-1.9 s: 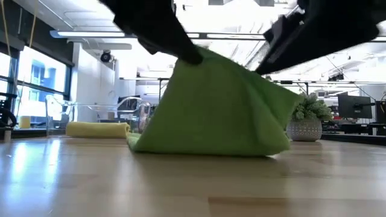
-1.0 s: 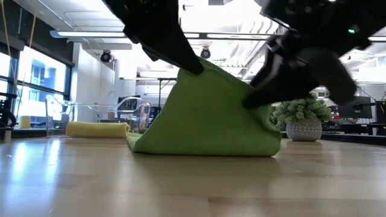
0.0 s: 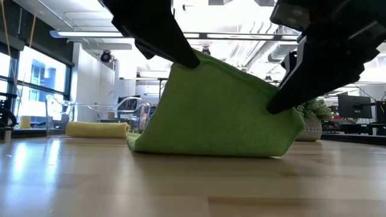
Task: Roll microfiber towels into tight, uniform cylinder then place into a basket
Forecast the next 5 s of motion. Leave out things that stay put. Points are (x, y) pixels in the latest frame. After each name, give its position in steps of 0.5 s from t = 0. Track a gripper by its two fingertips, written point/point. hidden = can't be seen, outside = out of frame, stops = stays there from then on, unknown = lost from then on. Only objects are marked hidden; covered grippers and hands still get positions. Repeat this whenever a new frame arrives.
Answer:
green microfiber towel: (216, 115) (202, 126) (188, 138) (181, 144) (178, 145) (175, 147) (171, 150) (160, 150) (148, 149) (149, 147) (153, 144)
left gripper: (196, 67)/(199, 63) (157, 97)/(161, 91) (118, 126)/(124, 120) (104, 142)/(110, 136) (107, 148)/(113, 143) (108, 152)/(114, 149) (104, 152)/(111, 149) (102, 144)/(112, 140) (80, 118)/(96, 103) (54, 103)/(73, 75) (73, 108)/(93, 91)
right gripper: (270, 112)/(273, 104) (258, 120)/(260, 112) (247, 129)/(246, 120) (241, 127)/(239, 120) (238, 120)/(236, 114) (236, 106)/(232, 101) (231, 103)/(222, 100) (220, 146)/(204, 141) (209, 164)/(198, 152) (201, 159)/(194, 150) (191, 153)/(186, 146)

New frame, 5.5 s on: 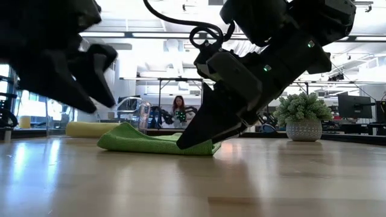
green microfiber towel: (157, 142) (158, 142) (159, 143) (160, 144) (161, 141) (162, 137) (154, 143) (154, 139) (159, 133) (162, 134) (166, 138)
left gripper: (93, 112)/(112, 106) (103, 124)/(117, 118) (112, 136)/(121, 130) (122, 148)/(126, 142) (118, 133)/(113, 134) (115, 117)/(100, 125) (103, 104)/(107, 101) (100, 94)/(112, 97) (127, 107)/(137, 102) (131, 127)/(142, 119) (134, 140)/(144, 132)
right gripper: (180, 148)/(177, 143) (186, 149)/(184, 145) (192, 151)/(190, 146) (198, 153)/(196, 148) (200, 147)/(201, 142) (203, 140)/(205, 136) (195, 145)/(198, 140) (189, 131)/(193, 128) (192, 122)/(197, 121) (194, 126)/(198, 124) (196, 134)/(199, 131)

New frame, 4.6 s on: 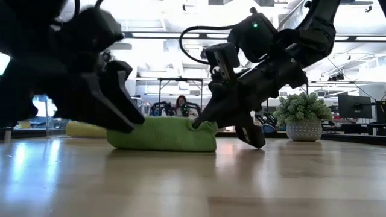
green microfiber towel: (163, 134) (166, 139) (169, 143) stops
left gripper: (131, 131)/(142, 122) (135, 142)/(144, 134) (139, 151)/(146, 143) (141, 150)/(147, 143) (144, 150)/(148, 143) (144, 149)/(148, 143) (145, 149)/(149, 143) (145, 149)/(149, 143) (145, 149)/(149, 143) (144, 148)/(148, 142) (136, 138)/(140, 134)
right gripper: (194, 127)/(198, 125) (197, 136)/(200, 133) (199, 142)/(201, 139) (199, 140)/(199, 136) (200, 137)/(196, 132) (205, 152)/(203, 147) (238, 140)/(231, 134) (207, 130)/(204, 124) (211, 140)/(209, 136) (209, 110)/(206, 107) (204, 129)/(202, 125)

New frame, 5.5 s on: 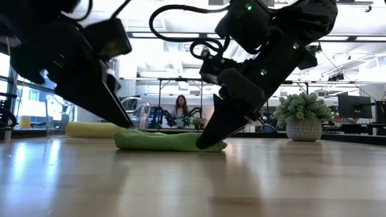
green microfiber towel: (169, 142) (167, 140) (166, 139) (169, 141) (166, 140) (156, 138) (157, 139) (155, 141) (154, 139) (150, 137) (145, 137)
left gripper: (128, 128)/(133, 125) (128, 105)/(133, 99) (130, 139)/(138, 125) (136, 147)/(139, 138) (134, 145)/(133, 140) (124, 139)/(119, 135) (128, 140)/(124, 136) (127, 140)/(123, 136) (123, 130)/(118, 127) (108, 110)/(107, 107) (114, 104)/(120, 100)
right gripper: (200, 148)/(197, 143) (197, 145)/(197, 141) (196, 138)/(198, 134) (202, 140)/(203, 136) (212, 121)/(209, 118) (213, 104)/(203, 98) (200, 140)/(194, 128) (200, 147)/(195, 136) (196, 147)/(194, 142) (188, 148)/(186, 143) (182, 147)/(180, 142)

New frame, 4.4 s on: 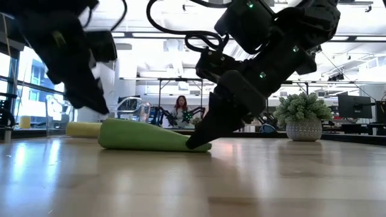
left gripper: (106, 114)/(104, 111) (117, 94)/(120, 91) (104, 144)/(119, 134) (115, 146)/(121, 139) (118, 140)/(111, 137) (117, 112)/(105, 113) (105, 92)/(109, 96) (90, 113)/(110, 113) (98, 138)/(110, 121) (89, 112)/(110, 106) (93, 145)/(114, 127)
right gripper: (189, 148)/(187, 143) (182, 147)/(180, 142) (182, 147)/(180, 142) (188, 148)/(185, 143) (190, 149)/(189, 143) (194, 143)/(196, 138) (196, 139)/(199, 134) stops

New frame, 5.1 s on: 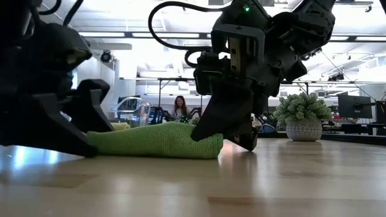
green microfiber towel: (156, 141) (164, 139) (169, 139) (170, 140) (169, 141) (165, 142) (161, 142) (153, 140) (142, 140) (147, 143) (157, 144)
left gripper: (95, 156)/(115, 134) (115, 149)/(112, 141) (126, 143)/(115, 141) (130, 140)/(119, 140) (131, 139)/(120, 139) (132, 139)/(121, 139) (116, 137)/(116, 128) (99, 110)/(112, 103) (87, 97)/(112, 97) (85, 145)/(114, 128) (112, 154)/(113, 139)
right gripper: (194, 139)/(197, 134) (210, 119)/(215, 118) (215, 94)/(210, 91) (216, 100)/(204, 93) (218, 128)/(205, 120) (212, 151)/(205, 136) (202, 155)/(201, 143) (192, 152)/(195, 146) (186, 148)/(191, 143) (185, 146)/(191, 141) (223, 135)/(220, 129)

